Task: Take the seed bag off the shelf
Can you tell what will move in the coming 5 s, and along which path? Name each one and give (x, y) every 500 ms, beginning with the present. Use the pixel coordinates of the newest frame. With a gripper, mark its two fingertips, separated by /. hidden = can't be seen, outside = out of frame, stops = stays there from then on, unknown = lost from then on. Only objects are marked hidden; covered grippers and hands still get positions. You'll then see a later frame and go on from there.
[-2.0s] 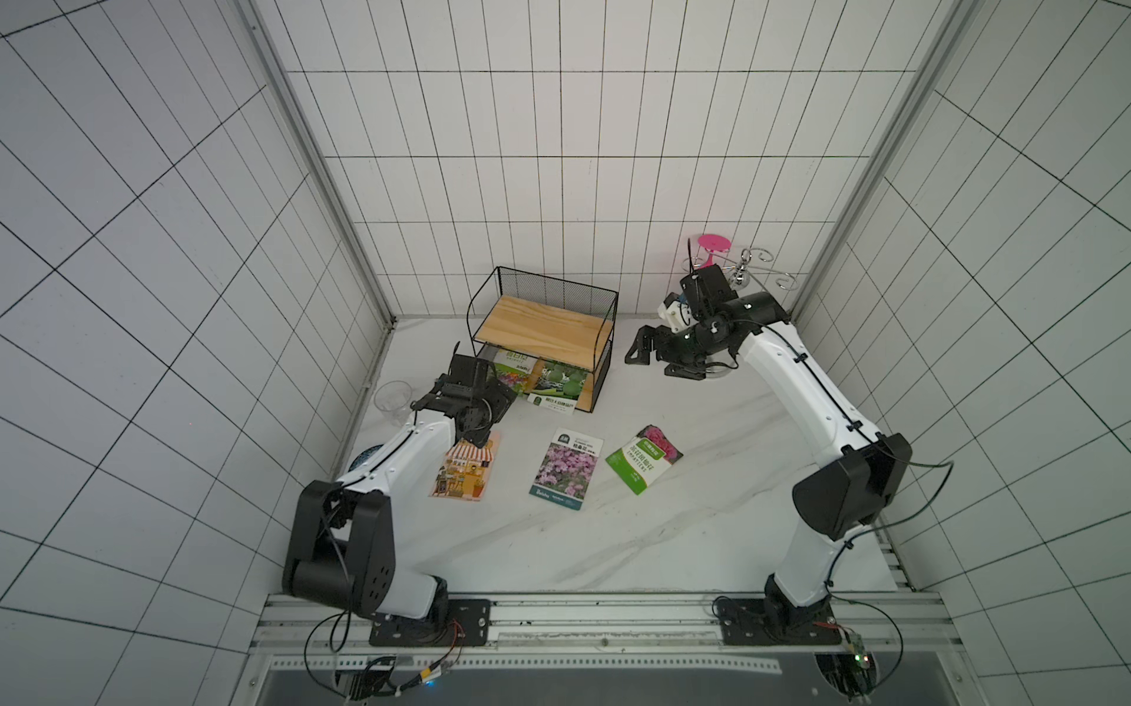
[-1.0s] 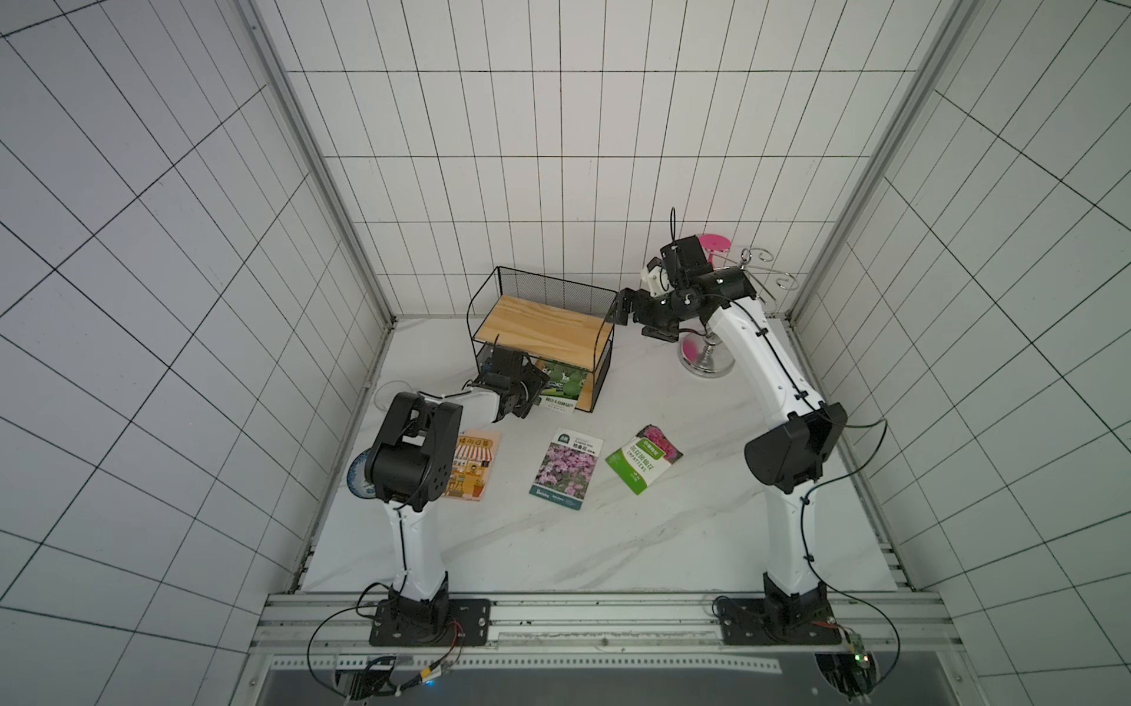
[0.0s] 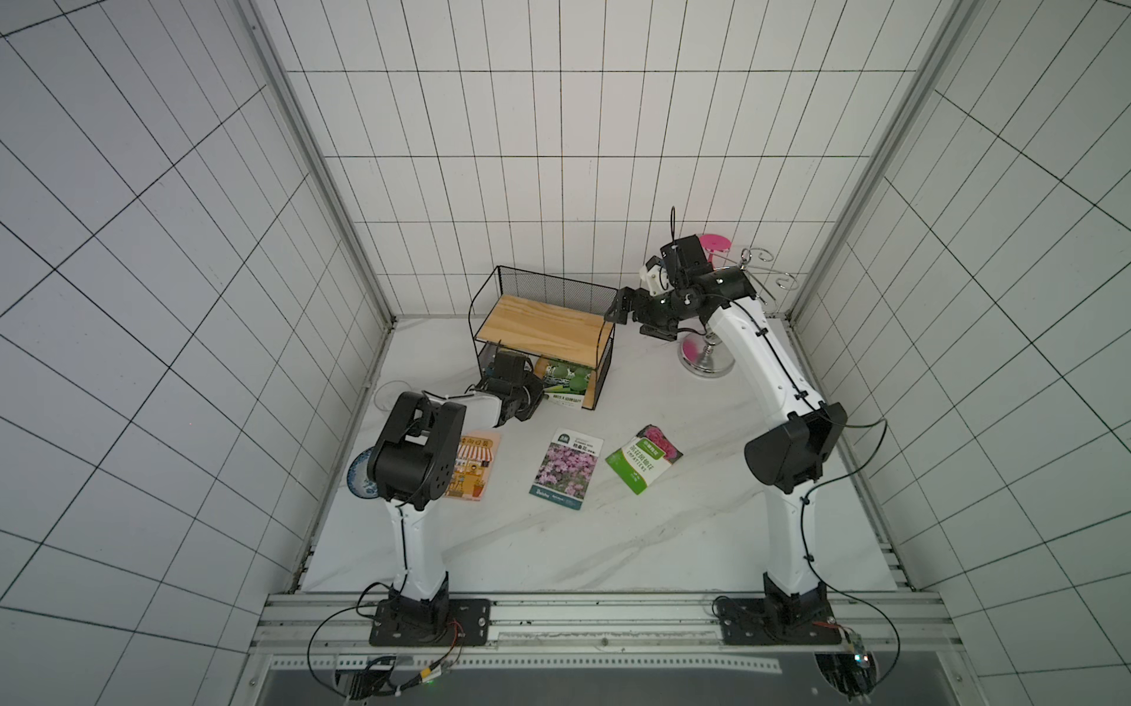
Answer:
dark green seed bag: (564, 381) (560, 372) (546, 411) (527, 450) (525, 461) stops
lime green seed bag with colorful flowers: hidden hidden (512, 367) (512, 367) (512, 367) (512, 367) (512, 367) (518, 360) (518, 358) (517, 357) (537, 376)
robot's left gripper: (543, 392)/(544, 392) (544, 372)/(545, 372) (525, 412)/(525, 412) (498, 464)/(498, 464) (487, 487)/(502, 468) (469, 451)/(491, 427) (495, 405)/(515, 378) (509, 387)/(525, 360) (514, 381)/(524, 363) (518, 379)/(521, 374) (518, 368)/(518, 368)

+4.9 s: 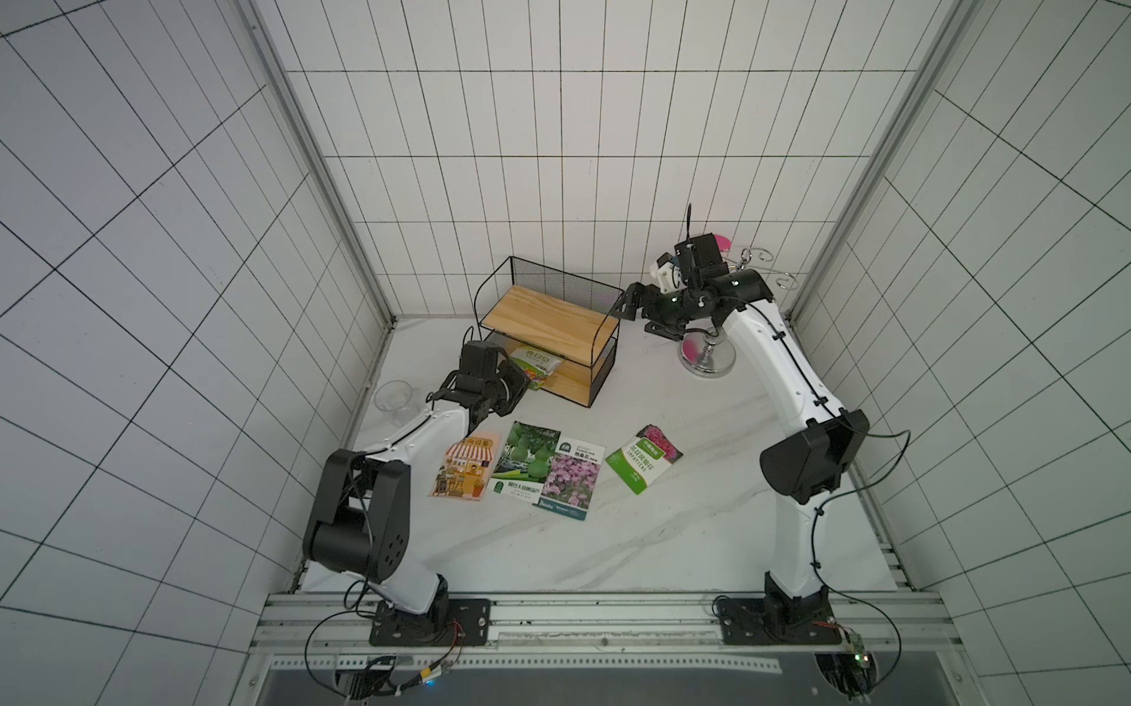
lime green seed bag with colorful flowers: (530, 367) (562, 406) (587, 432) (650, 413) (664, 402) (649, 399) stops
robot's left gripper: (518, 372)/(519, 371) (526, 378)/(527, 377) (556, 425)/(556, 425) (603, 451)/(603, 450) (654, 416)/(655, 415) (622, 414)/(640, 400) (625, 423)/(659, 401) (471, 398)/(507, 373) (399, 425)/(438, 402) (405, 412)/(443, 395) (429, 399)/(470, 392)
robot's right gripper: (606, 315)/(639, 330) (612, 312)/(645, 328) (611, 313)/(644, 328) (615, 309)/(648, 325) (619, 310)/(653, 325) (628, 313)/(663, 327) (665, 310)/(701, 327) (700, 400)/(742, 413) (729, 408)/(771, 420) (733, 402)/(771, 412) (734, 412)/(775, 419)

